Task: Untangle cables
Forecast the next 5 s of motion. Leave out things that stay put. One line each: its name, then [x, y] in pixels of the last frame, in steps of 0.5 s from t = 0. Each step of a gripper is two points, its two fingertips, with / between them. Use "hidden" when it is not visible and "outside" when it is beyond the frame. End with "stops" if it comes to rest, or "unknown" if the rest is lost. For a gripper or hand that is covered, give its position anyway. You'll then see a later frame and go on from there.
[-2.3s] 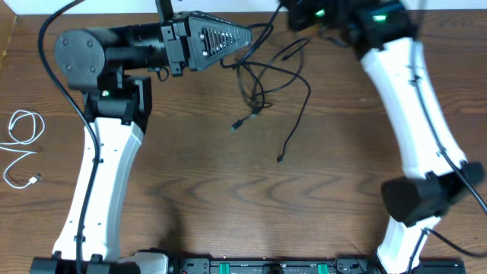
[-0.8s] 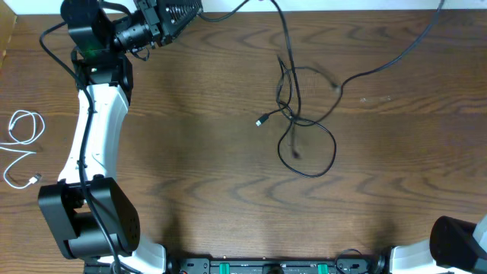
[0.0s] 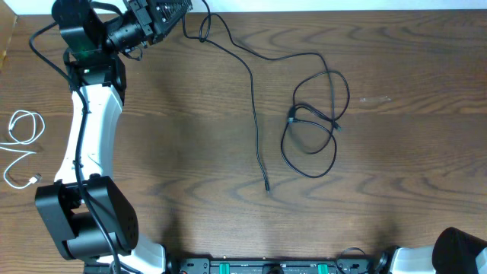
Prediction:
long black cable: [272, 93] [272, 95] [268, 107] [264, 126] [259, 130] [257, 131] [257, 131] [257, 131] [252, 129] [239, 129] [216, 132]
robot's left gripper: [189, 2]/[189, 2] outside [205, 45]/[206, 45] [187, 85]/[207, 85] [202, 68]/[240, 80] [247, 49]/[281, 61] [295, 76]/[324, 79] [312, 94]/[336, 96] [323, 96]/[325, 96] [271, 27]/[273, 27] [212, 28]/[214, 28]
robot's right gripper: outside outside outside [428, 8]/[460, 15] [422, 15]/[452, 23] [421, 17]/[452, 25] [417, 28]/[448, 36] [415, 36]/[445, 43] [406, 47]/[434, 56] [405, 44]/[433, 52] [389, 47]/[418, 54]

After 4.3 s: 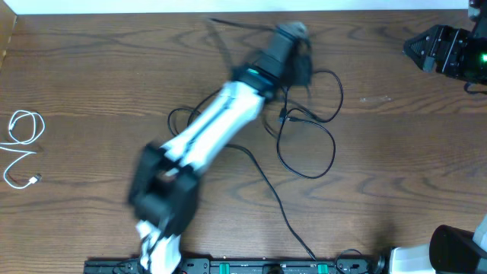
long black cable: [250, 127] [227, 130] [216, 129] [223, 142] [226, 145] [227, 142] [224, 141] [210, 128] [160, 70] [105, 47] [57, 46]
robot's left gripper: [305, 67]/[307, 67] [247, 18]/[249, 18] [203, 80]/[204, 79] [195, 146]/[206, 143] [194, 140]/[217, 132] [192, 131]/[212, 123] [186, 131]/[202, 124] [190, 124]/[191, 124] [96, 12]/[97, 11] [34, 19]/[35, 18] outside
robot's right gripper: [405, 45]/[434, 54] [396, 46]/[425, 53] [384, 50]/[412, 56] stops

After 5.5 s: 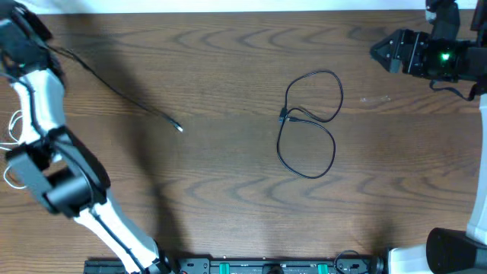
long black cable: [68, 68] [76, 80] [76, 80] [76, 80] [76, 80] [76, 80] [70, 74] [62, 66] [59, 62] [65, 64] [73, 67]
robot's left gripper: [16, 23]/[17, 23] [24, 45]/[56, 27] [42, 49]/[72, 24] [131, 126]/[154, 107] [150, 133]/[168, 117] [162, 134]/[173, 125] [158, 106]/[159, 105] outside [39, 63]/[45, 53] [47, 73]/[66, 45] [23, 26]/outside

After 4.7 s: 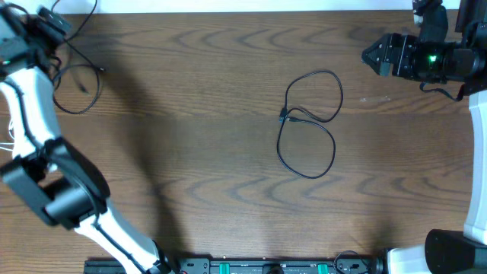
long black cable: [67, 65] [78, 68] stops
robot's left gripper: [36, 43]/[56, 13] [31, 29]/[49, 1] [106, 57]/[136, 33] [74, 101]/[78, 96] [22, 168]/[23, 167] [18, 159]/[18, 158] [23, 143]/[23, 142] [30, 138]/[30, 137] [15, 128]/[15, 126] [26, 130]/[26, 129] [12, 122]/[12, 120]

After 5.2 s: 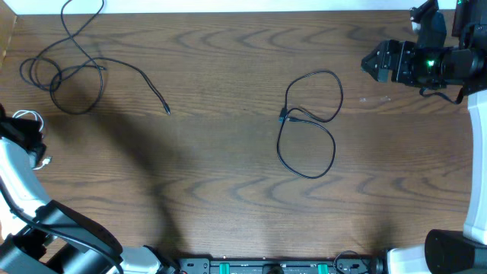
short black cable: [310, 123] [310, 123] [310, 123] [310, 123] [308, 121] [293, 105] [243, 57] hidden hidden [167, 40] [164, 46]
robot's left gripper: [34, 142]/[34, 141] [127, 95]/[128, 94] [225, 87]/[245, 85] [273, 104]/[293, 108] [280, 110]/[299, 116] [275, 103]/[276, 103] [206, 3]/[208, 3] outside [181, 37]/[185, 38] [159, 70]/[160, 70] [156, 70]/[175, 63]
robot's right gripper: [363, 63]/[395, 69] [363, 67]/[395, 72] [363, 69]/[395, 71] [362, 73]/[394, 74] [363, 77]/[395, 79] [363, 79]/[396, 80] [364, 78]/[398, 79] stops

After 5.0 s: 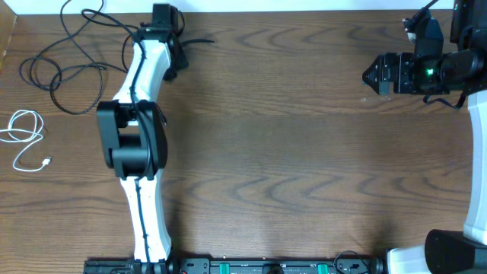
short black cable: [164, 46] [164, 48] [165, 50] [176, 49] [176, 63] [180, 77] [187, 80] [209, 94] [215, 97] stops
robot's left gripper: [156, 70]/[175, 63] [152, 32]/[162, 28] [123, 33]/[148, 19] [158, 41]/[185, 26] [138, 68]/[163, 48] [145, 104]/[176, 94] [167, 111]/[195, 109] [181, 105]/[205, 106] [168, 81]/[193, 81] [125, 67]/[152, 60] [133, 90]/[149, 83]
robot's right gripper: [364, 77]/[400, 78] [360, 85]/[395, 87] [359, 87]/[393, 89] [359, 89]/[393, 91] [359, 89]/[393, 91] [357, 88]/[392, 90] [312, 85]/[342, 73] [233, 102]/[253, 80] [263, 79]/[289, 67] [280, 80]/[308, 74] [283, 84]/[313, 78]

